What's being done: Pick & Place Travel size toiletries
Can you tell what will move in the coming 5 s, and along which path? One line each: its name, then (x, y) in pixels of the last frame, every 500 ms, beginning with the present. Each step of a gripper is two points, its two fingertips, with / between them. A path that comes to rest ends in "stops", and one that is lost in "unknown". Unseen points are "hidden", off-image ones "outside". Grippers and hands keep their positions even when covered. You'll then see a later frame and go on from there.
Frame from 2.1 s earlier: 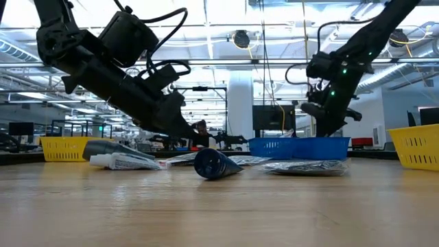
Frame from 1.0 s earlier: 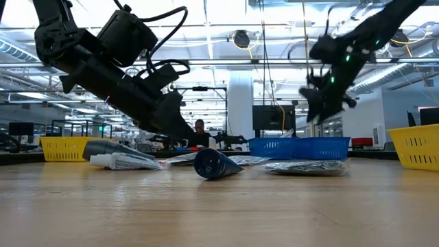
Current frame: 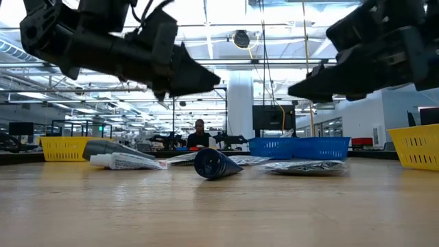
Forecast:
dark blue tube: (217, 165) (217, 165) (216, 165) (212, 164) (229, 144) (259, 115) hidden hidden hidden hidden hidden
crinkled plastic packet with dark contents: (303, 167) (303, 167) (303, 167) (303, 167) (311, 167) (323, 166) stops
robot's left gripper: (215, 86)/(221, 79) (205, 101)/(210, 99) (180, 142)/(181, 143) (179, 146)/(176, 145) (163, 152)/(159, 155) (165, 144)/(165, 147) (167, 140)/(168, 144) (166, 141)/(168, 144) (167, 140)/(168, 144) (174, 131)/(178, 132) (192, 117)/(199, 115)
robot's right gripper: (294, 79)/(284, 85) (252, 96)/(228, 108) (225, 146)/(195, 145) (224, 170)/(202, 169) (220, 155)/(216, 157) (314, 89)/(317, 96) outside outside outside (395, 48)/(410, 71) (294, 17)/(286, 36)

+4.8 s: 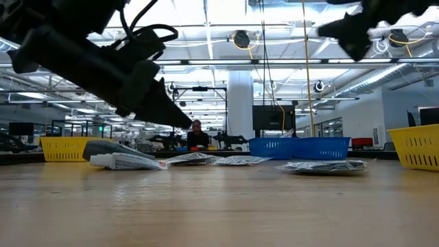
gray tube: (115, 152) (115, 152) (115, 152) (115, 152) (116, 152) (122, 150) (116, 126) hidden hidden hidden hidden
robot's left gripper: (185, 123)/(192, 123) (196, 100)/(203, 99) (132, 85)/(136, 83) (113, 131)/(115, 129) (116, 151)/(121, 149) (121, 165)/(123, 166) (118, 138)/(128, 138) (84, 113)/(97, 116) (76, 136)/(89, 141) (70, 140)/(87, 148) (77, 122)/(96, 126)
robot's right gripper: outside/(312, 24) (255, 56)/(255, 67) (234, 120)/(240, 124) (235, 133)/(242, 135) stops

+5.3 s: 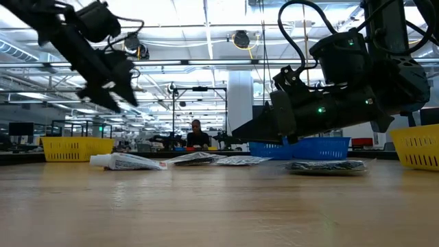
clear printed plastic packet: (241, 161) (241, 161) (241, 161) (241, 161) (240, 161) (239, 160) (233, 160) (242, 138) (261, 118) (272, 123) (276, 135)
robot's left gripper: (123, 113)/(138, 107) (156, 115)/(162, 101) (181, 140)/(191, 129) (217, 154)/(228, 145) (206, 162)/(221, 159) (205, 162)/(221, 160) (207, 159)/(224, 155) (180, 143)/(196, 146) (175, 159)/(193, 164) stops
robot's right gripper: (235, 134)/(242, 137) (235, 133)/(242, 137) (227, 125)/(232, 132) (249, 130)/(260, 138) (255, 151)/(268, 160) (248, 148)/(258, 162) (251, 153)/(254, 158) (256, 138)/(256, 138) (280, 92)/(280, 92) (281, 111)/(281, 111) (278, 123)/(281, 123)

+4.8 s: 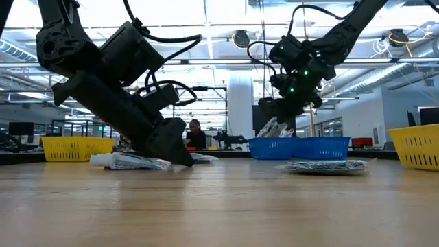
white toothpaste tube: (128, 162) (128, 162) (128, 162) (128, 162) (128, 162) (128, 162) (128, 162) (128, 162) (128, 162) (135, 163) (143, 163)
robot's left gripper: (176, 159)/(193, 165) (176, 159)/(193, 165) (176, 159)/(193, 164) (176, 159)/(194, 164) (176, 159)/(194, 164) (172, 126)/(187, 129) (183, 143)/(194, 147) (197, 158)/(206, 158) (173, 141)/(172, 140) (113, 156)/(114, 158) (136, 156)/(144, 143)
robot's right gripper: (280, 121)/(281, 121) (277, 117)/(287, 118) (290, 124)/(291, 124) (285, 140)/(286, 140) (284, 126)/(284, 126) (267, 105)/(267, 105) (277, 119)/(277, 120) (276, 120)/(276, 121) (276, 120)/(276, 121) (275, 117)/(275, 118) (274, 116)/(274, 117)

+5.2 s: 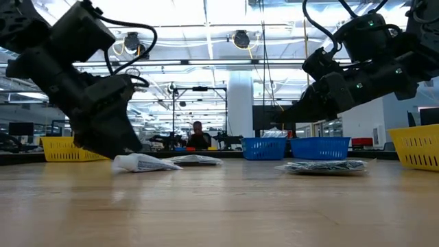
white toothpaste tube: (145, 163) (145, 163) (146, 163) (147, 163) (150, 164) (154, 164) stops
white toothpaste tube: (142, 161) (142, 161) (142, 161) (139, 161) (159, 140) (196, 107) (204, 100) (206, 97) (253, 100) (295, 113) (309, 133)
robot's left gripper: (130, 162)/(141, 150) (133, 176)/(142, 171) (128, 182)/(131, 181) (133, 168)/(134, 170) (168, 144)/(168, 144) (209, 96)/(209, 96) (209, 97)/(209, 97) (212, 90)/(213, 90) (199, 107)/(204, 110) (188, 144)/(201, 149) (193, 149)/(205, 155)
robot's right gripper: (274, 116)/(274, 117) (274, 116)/(274, 117) (274, 116)/(274, 117) (274, 116)/(274, 117) (265, 102)/(264, 105) (230, 98)/(233, 107) (225, 84)/(226, 94) (223, 87)/(224, 88) (256, 107)/(256, 107) (309, 100)/(309, 100) (312, 129)/(312, 129)

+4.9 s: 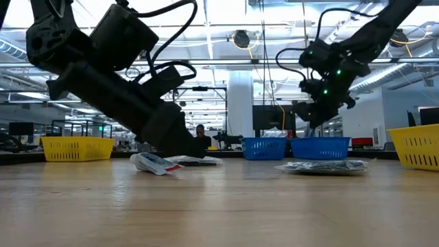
white toothpaste tube: (155, 164) (155, 164) (155, 164) (157, 164) (161, 165) (165, 165) stops
crinkled plastic packet with dark contents: (324, 167) (324, 167) (324, 167) (324, 167) (324, 167) (324, 167) (329, 165) (333, 163) (277, 132) (269, 119) (266, 128)
robot's left gripper: (193, 149)/(206, 154) (194, 123)/(205, 123) (153, 118)/(162, 126) (124, 155)/(129, 162) (205, 125)/(198, 113) (260, 156)/(262, 155) (288, 172)/(296, 175) (263, 158)/(268, 161) (193, 150)/(199, 153) (157, 144)/(166, 146) (139, 148)/(149, 150)
robot's right gripper: (314, 125)/(314, 125) (320, 136)/(321, 136) (300, 109)/(307, 110) (255, 100)/(257, 102) (316, 132)/(314, 144) (339, 147)/(334, 160) (331, 148)/(329, 167) (324, 156)/(324, 158) (271, 124)/(271, 125) (264, 110)/(266, 110) (265, 121)/(267, 122)

